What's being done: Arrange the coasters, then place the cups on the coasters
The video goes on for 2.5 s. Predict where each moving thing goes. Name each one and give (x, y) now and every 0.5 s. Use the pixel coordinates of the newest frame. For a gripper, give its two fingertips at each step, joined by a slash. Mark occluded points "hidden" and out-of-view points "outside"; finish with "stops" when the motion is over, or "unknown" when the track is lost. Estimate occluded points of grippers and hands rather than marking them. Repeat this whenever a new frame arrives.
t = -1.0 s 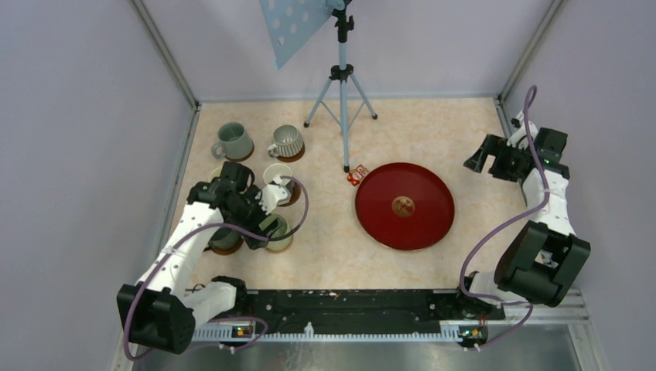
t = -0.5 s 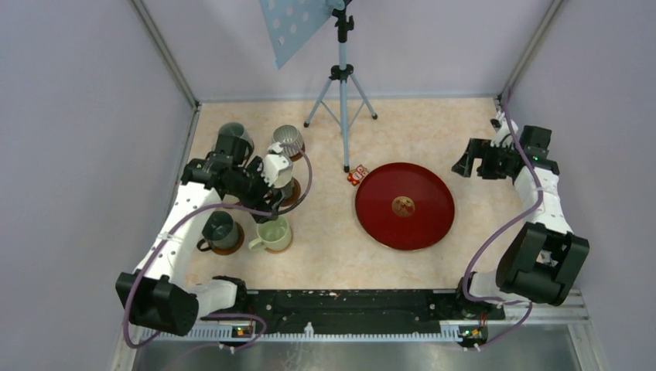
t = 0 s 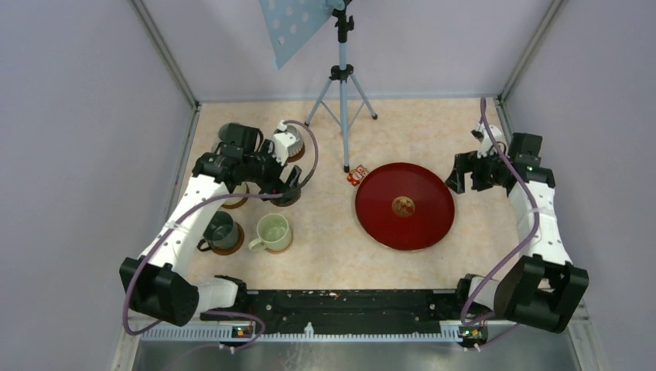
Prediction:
round red tray: (405, 206) (405, 206) (404, 206) (398, 209) (382, 222) (378, 225)
robot's left gripper: (281, 177)/(299, 195) (251, 156)/(275, 164) (238, 161)/(263, 167) (237, 162)/(262, 168) (238, 162)/(263, 168) (218, 151)/(244, 155)
robot's right gripper: (446, 183)/(470, 176) (429, 185)/(452, 176) (439, 206)/(462, 195) (427, 216)/(445, 205) (409, 212)/(427, 199) (448, 157)/(473, 151)

